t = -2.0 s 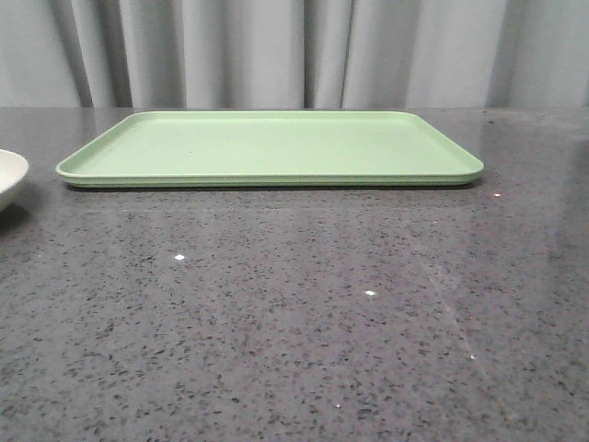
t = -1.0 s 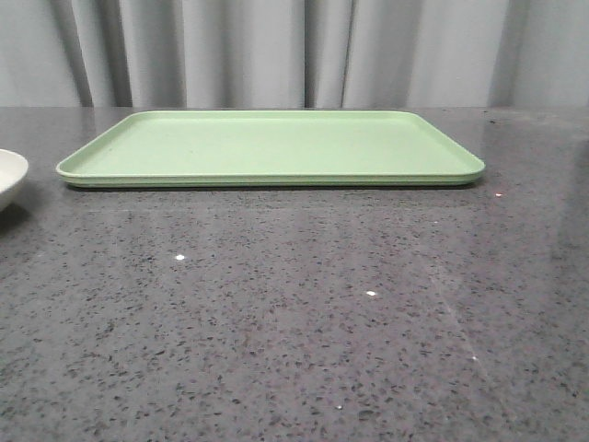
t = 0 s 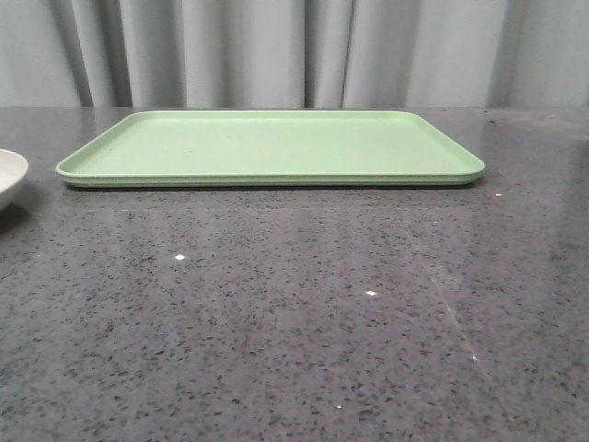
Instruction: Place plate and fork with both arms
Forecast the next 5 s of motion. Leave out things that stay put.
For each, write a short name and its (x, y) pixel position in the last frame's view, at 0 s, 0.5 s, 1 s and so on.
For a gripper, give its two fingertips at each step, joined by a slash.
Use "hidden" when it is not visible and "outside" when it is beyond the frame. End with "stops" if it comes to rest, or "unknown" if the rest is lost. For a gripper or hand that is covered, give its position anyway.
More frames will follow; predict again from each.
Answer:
cream plate: (11, 177) (11, 177) (11, 177) (11, 177) (11, 177) (11, 177) (11, 177) (11, 177) (11, 175) (13, 164) (18, 143)

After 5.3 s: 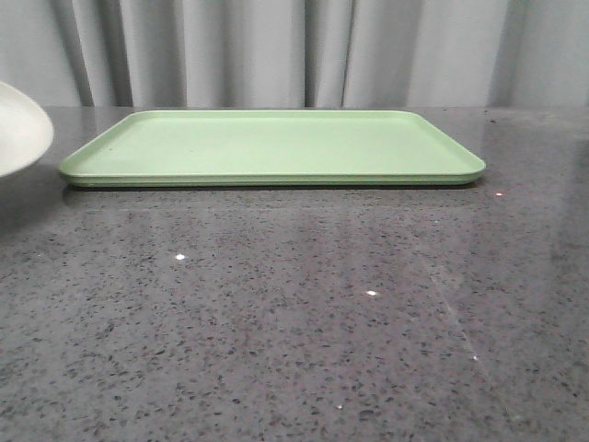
cream plate: (21, 130) (114, 102) (208, 75) (238, 101) (250, 134) (250, 139) stops
yellow fork: hidden hidden (262, 71) (271, 103) (280, 135) stops
light blue spoon: hidden hidden (234, 66) (244, 99) (254, 132) stops
robot's left gripper: outside outside (99, 40)/(101, 38) (156, 89)/(158, 88) (162, 120)/(164, 119) (151, 126)/(173, 114) (100, 40)/(128, 31) outside outside outside outside

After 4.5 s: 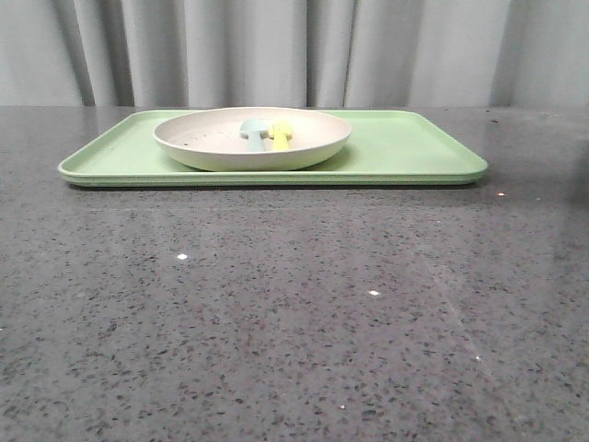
yellow fork: (280, 136) (280, 136) (280, 136) (280, 136) (281, 136) (285, 136) (325, 92) (379, 40) (392, 72) (398, 107) (392, 134)
robot's right gripper: outside outside (284, 72)/(324, 76) (270, 110)/(309, 115) (268, 139)/(306, 143) (284, 143)/(292, 144) (292, 118)/(301, 119) (389, 40)/(397, 40) (401, 62)/(409, 63) (394, 114)/(402, 114) (386, 135)/(394, 135)

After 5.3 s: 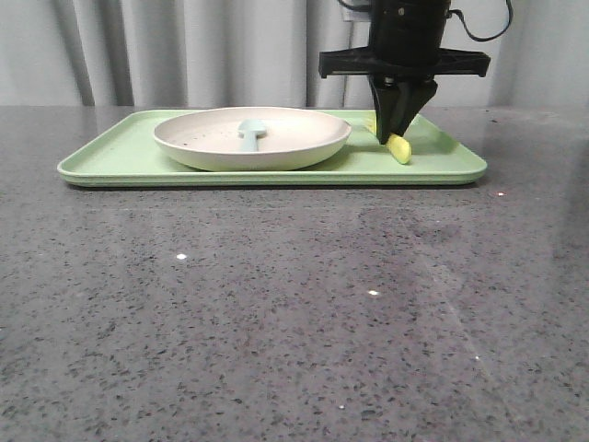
yellow fork: (389, 141) (391, 140) (396, 141) (413, 143) stops
robot's right gripper: (383, 135)/(395, 135) (382, 135)/(396, 135) (392, 110)/(406, 110) outside outside stops

